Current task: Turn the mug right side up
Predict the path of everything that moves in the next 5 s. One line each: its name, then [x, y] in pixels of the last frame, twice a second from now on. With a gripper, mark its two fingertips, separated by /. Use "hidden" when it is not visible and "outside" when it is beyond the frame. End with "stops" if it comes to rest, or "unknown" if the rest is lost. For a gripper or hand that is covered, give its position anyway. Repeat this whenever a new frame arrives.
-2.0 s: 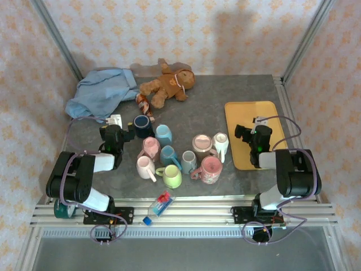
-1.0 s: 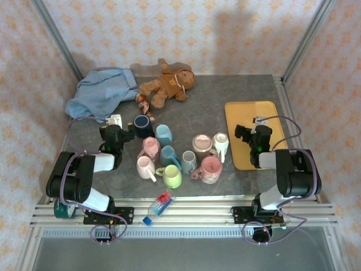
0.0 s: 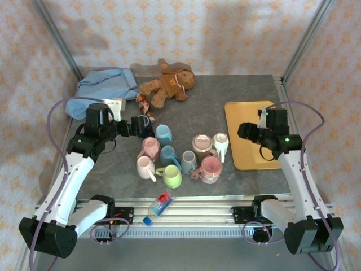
white mug: [221, 145] [221, 145] [220, 144] [220, 144] [221, 142] [221, 142] [221, 142] [222, 142] [219, 131] [214, 105] [207, 80]
robot's left gripper: [121, 118]/[141, 120] [153, 129]/[168, 133] [160, 130]/[173, 133] [165, 133]/[178, 136] [165, 131]/[179, 134] [164, 131]/[178, 134] [164, 130]/[178, 133] [163, 130]/[177, 133] [165, 127]/[178, 128] [171, 116]/[180, 111] [179, 102]/[181, 94]
robot's right gripper: [241, 130]/[254, 133] [228, 153]/[236, 155] [222, 152]/[228, 154] [220, 152]/[225, 153] [221, 153]/[227, 153] [222, 153]/[227, 153] [224, 152]/[228, 152] [225, 152]/[227, 151] [222, 143]/[225, 142] [216, 117]/[218, 117] [204, 93]/[205, 94]

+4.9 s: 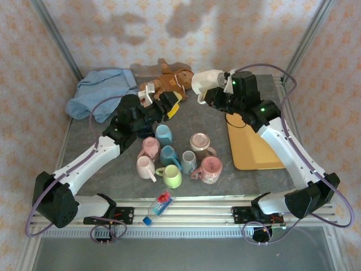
white mug: [208, 82] [202, 68] [199, 68] [197, 68] [194, 68] [194, 67] [195, 65] [197, 63] [201, 68] [213, 89] [223, 101]
robot's left gripper: [178, 105]/[181, 97] [183, 95]/[183, 87] [185, 88]/[183, 80] [185, 87]/[184, 81] [186, 85]/[185, 81] [185, 82]/[185, 82] [185, 82]/[184, 81] [185, 76]/[185, 76] [186, 77]/[187, 77] [205, 97]/[205, 97] [220, 103]/[221, 104]
robot's right gripper: [206, 96]/[207, 97] [197, 82]/[198, 83] [194, 81]/[195, 83] [192, 81]/[193, 82] [190, 82]/[191, 83] [189, 81]/[190, 82] [189, 81]/[190, 82] [190, 79]/[195, 86] [214, 86]/[220, 92] [243, 99]/[250, 108] [250, 105]/[257, 114]

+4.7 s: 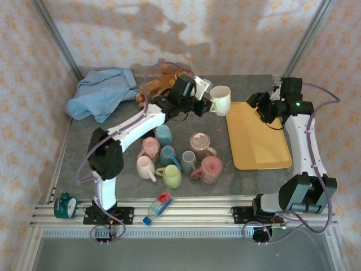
white mug: [220, 100] [225, 101] [231, 101] [236, 101] [237, 103] stops
robot's left gripper: [210, 103]/[211, 103] [224, 104]/[225, 104] [228, 102]/[228, 103] [227, 104]/[228, 104] [226, 103]/[231, 107] [223, 101]/[231, 109] [206, 95]/[216, 104] [180, 113]/[190, 121] [171, 125]/[181, 131] [166, 131]/[176, 138] [164, 134]/[174, 141]
robot's right gripper: [248, 103]/[255, 111] [255, 108]/[261, 117] [259, 113]/[265, 122] [258, 115]/[264, 124] [258, 114]/[265, 124] [260, 114]/[268, 124] [241, 125]/[250, 132] [224, 155]/[233, 159] [221, 151]/[228, 152] [211, 148]/[217, 145] [208, 150]/[214, 145]

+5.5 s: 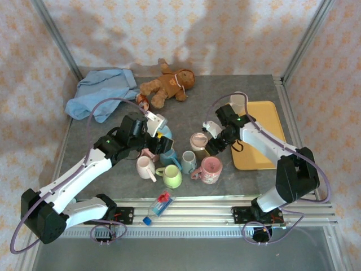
iridescent pink mug: [201, 147] [200, 144] [200, 142] [200, 141] [198, 133] [193, 114] [187, 96] [183, 82] [181, 75] [179, 72] [178, 71]
robot's left gripper: [163, 135]/[172, 142] [162, 134]/[172, 141] [162, 134]/[172, 141] [162, 135]/[172, 141] [162, 134]/[172, 139] [161, 123]/[172, 126] [165, 114]/[174, 113] [165, 106]/[169, 101] [170, 99]/[169, 91] [170, 95]/[168, 87] [171, 87]/[169, 82]
robot's right gripper: [209, 151]/[214, 146] [209, 148]/[213, 144] [208, 147]/[211, 144] [209, 146]/[211, 144] [206, 140]/[208, 138] [201, 123]/[203, 121] [193, 107]/[195, 106] [187, 96]/[189, 95] [185, 88]/[187, 88] [182, 86]/[184, 87] [180, 85]/[181, 86]

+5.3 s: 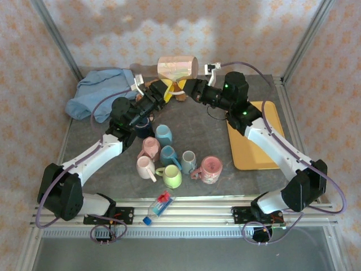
iridescent pink mug: [178, 71] [178, 70] [177, 70] [176, 70] [179, 74] [190, 85] [208, 99] [228, 113] [240, 121] [242, 120] [243, 119]
robot's left gripper: [172, 85]/[171, 81] [172, 84]/[171, 82] [171, 83]/[171, 81] [170, 83]/[170, 81] [170, 86]/[170, 85] [178, 94]/[180, 93] [193, 105]/[196, 106] [219, 113]/[221, 115] [229, 120]/[231, 123] [233, 119]/[234, 122] [234, 117]/[236, 120]
robot's right gripper: [179, 85]/[181, 85] [180, 84]/[181, 85] [180, 83]/[181, 84] [178, 82]/[183, 85] [183, 87]/[190, 90] [205, 92]/[215, 95] [235, 92]/[243, 98] [253, 98]/[260, 107] [263, 106]/[268, 116] stops

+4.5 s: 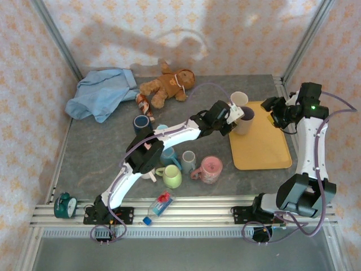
iridescent pink mug: [242, 120] [243, 119] [243, 119] [243, 119] [243, 119] [242, 119] [242, 119] [243, 119] [241, 118] [237, 116] [234, 115]
yellow tray: [257, 135] [257, 135] [257, 135] [257, 135] [257, 135] [257, 135] [257, 135] [257, 135] [255, 137] [246, 138] [241, 138]
robot's left gripper: [233, 119]/[234, 122] [234, 117]/[236, 120] [234, 117]/[236, 120] [233, 116]/[235, 120] [230, 110]/[235, 118] [205, 105]/[212, 113] [186, 118]/[195, 124] [177, 119]/[187, 125] [176, 120]/[185, 126] [174, 121]/[184, 127] [172, 120]/[181, 126]
robot's right gripper: [262, 107]/[268, 116] [262, 108]/[268, 117] [262, 108]/[268, 118] [262, 109]/[268, 118] [263, 112]/[270, 120] [243, 133]/[251, 137] [229, 148]/[235, 149] [231, 151]/[235, 151] [230, 151]/[232, 151] [214, 144]/[217, 144] [207, 138]/[212, 138]

